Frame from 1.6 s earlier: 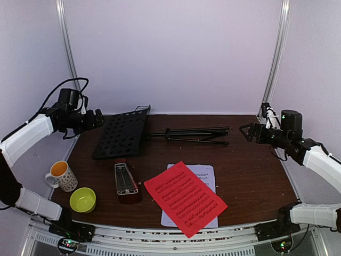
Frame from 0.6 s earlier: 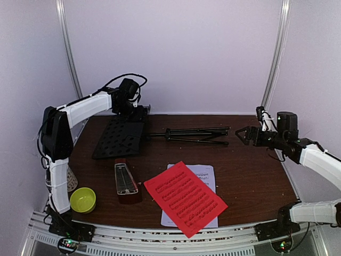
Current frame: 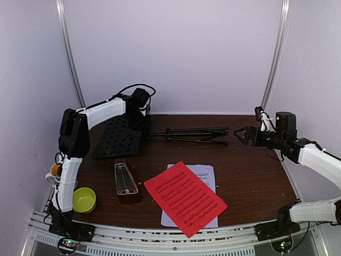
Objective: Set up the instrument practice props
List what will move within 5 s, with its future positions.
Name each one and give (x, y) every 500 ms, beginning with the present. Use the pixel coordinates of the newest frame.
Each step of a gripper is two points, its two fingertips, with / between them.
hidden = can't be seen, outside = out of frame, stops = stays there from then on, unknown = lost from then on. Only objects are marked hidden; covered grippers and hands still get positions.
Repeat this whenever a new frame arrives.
black music stand: (140, 134) (140, 134) (141, 131) (148, 110) (155, 89) (171, 72) (196, 66) (218, 62) (232, 66) (234, 66) (236, 66)
robot's left gripper: (142, 130)/(149, 130) (145, 129)/(148, 129) (145, 129)/(145, 129) (146, 122)/(146, 122) (153, 96)/(153, 96) (175, 75)/(175, 75) (198, 72)/(198, 72) (210, 81)/(210, 81) (219, 88)/(219, 88) stops
robot's right gripper: (235, 132)/(248, 134) (234, 133)/(247, 134) (234, 133)/(247, 134) (237, 131)/(250, 133) (238, 126)/(251, 128) (239, 117)/(251, 119) (234, 100)/(242, 102) (236, 94)/(238, 95) (238, 86)/(232, 88) (233, 99)/(230, 99) (227, 106)/(226, 106)

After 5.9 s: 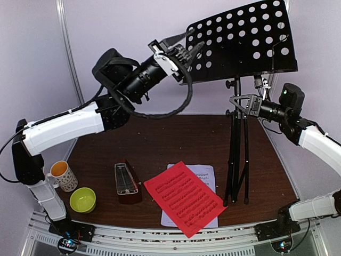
black music stand: (241, 68) (247, 61) (252, 53) (247, 56) (240, 61) (235, 65) (232, 66) (232, 66) (234, 64) (234, 60) (227, 60)
robot's left gripper: (194, 31)/(203, 43) (170, 37)/(188, 53) (154, 62)/(178, 77) (170, 110)/(190, 120) (188, 118)/(207, 129) (191, 120)/(209, 129) (195, 120)/(213, 130) (191, 119)/(208, 128) (199, 121)/(207, 127) (201, 120)/(203, 122) (194, 119)/(196, 121)
robot's right gripper: (231, 98)/(232, 98) (236, 87)/(237, 87) (239, 74)/(241, 75) (234, 74)/(237, 75) (227, 78)/(231, 79) (223, 83)/(227, 84) (223, 83)/(228, 84) (223, 83)/(228, 83) (222, 82)/(227, 83) (221, 79)/(225, 79) (212, 76)/(217, 76)

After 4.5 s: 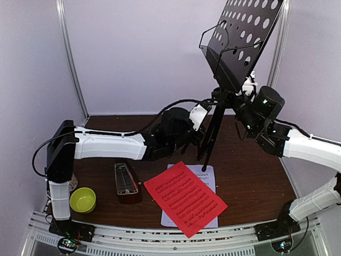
black music stand: (234, 60) (227, 60) (221, 60) (219, 60) (220, 60) (221, 60) (221, 60) (221, 60) (221, 60) (224, 63) (220, 63)
robot's left gripper: (201, 120)/(203, 122) (194, 119)/(196, 121) (196, 120)/(198, 122) (194, 124)/(197, 125) (195, 125)/(198, 126) (195, 125)/(198, 126) (196, 125)/(198, 126) (195, 125)/(198, 126) (194, 125)/(196, 127) (193, 129)/(195, 131) (191, 132)/(193, 134)
robot's right gripper: (221, 79)/(225, 79) (212, 76)/(217, 76) (212, 79)/(216, 79) (205, 84)/(209, 83) (208, 77)/(219, 72) (213, 98)/(229, 89) (222, 126)/(236, 118) (214, 136)/(223, 133) (214, 133)/(217, 132) (217, 138)/(220, 137) (218, 141)/(220, 139)

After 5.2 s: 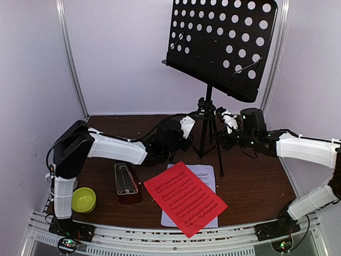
black music stand: (218, 62) (208, 58) (209, 58) (209, 58) (209, 58) (209, 58) (209, 58) (206, 58) (193, 52) stops
robot's left gripper: (187, 128)/(190, 130) (182, 123)/(184, 124) (180, 130)/(186, 137) (173, 139)/(180, 149) (175, 139)/(179, 145) (176, 140)/(177, 142) (174, 142)/(175, 143) (167, 147)/(169, 148) (163, 139)/(165, 141) (159, 142)/(161, 144) (158, 142)/(160, 143)
robot's right gripper: (214, 135)/(216, 134) (207, 127)/(210, 126) (207, 132)/(215, 127) (209, 148)/(219, 141) (209, 147)/(215, 143) (210, 145)/(213, 144) (212, 147)/(214, 146) (215, 152)/(217, 151) (207, 141)/(209, 139) (211, 145)/(213, 144) (210, 143)/(213, 142)

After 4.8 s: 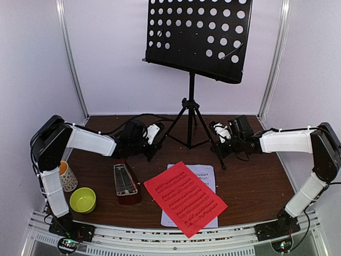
black music stand: (197, 54) (186, 48) (195, 52) (187, 49) (189, 49) (190, 50) (194, 51) stops
robot's left gripper: (158, 145)/(159, 146) (157, 139)/(159, 140) (156, 144)/(157, 145) (155, 144)/(157, 145) (157, 147)/(159, 148) (159, 146)/(161, 147) (160, 144)/(169, 150) (168, 131)/(177, 137) (173, 138)/(181, 143) (165, 145)/(175, 153) (145, 151)/(157, 155)
robot's right gripper: (213, 148)/(215, 147) (208, 138)/(210, 137) (211, 145)/(214, 143) (207, 139)/(209, 138) (207, 138)/(210, 137) (210, 137)/(214, 136) (215, 133)/(225, 133) (218, 129)/(230, 129) (222, 145)/(233, 145) (218, 160)/(228, 159) (213, 174)/(223, 172)

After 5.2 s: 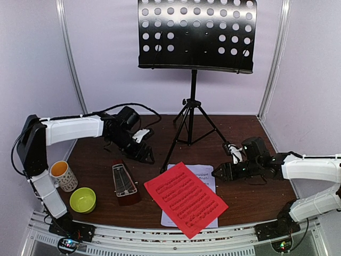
red sheet music: (186, 199) (186, 199) (186, 199) (185, 199) (186, 193) (189, 179) (192, 170) (204, 138) (216, 101) (218, 72) (216, 46)
robot's left gripper: (143, 161)/(154, 164) (145, 178)/(153, 180) (149, 182)/(153, 183) (151, 179)/(151, 179) (156, 175)/(156, 175) (161, 150)/(161, 150) (166, 143)/(166, 143) (165, 131)/(168, 137) (139, 95)/(153, 109) (134, 67)/(149, 76) (148, 50)/(162, 55)
robot's right gripper: (212, 174)/(222, 172) (211, 175)/(221, 173) (211, 173)/(221, 170) (211, 172)/(222, 168) (214, 163)/(227, 156) (215, 165)/(224, 155) (213, 161)/(217, 154) (227, 136)/(227, 136) (248, 99)/(248, 99) (251, 60)/(251, 60) (242, 34)/(242, 34)

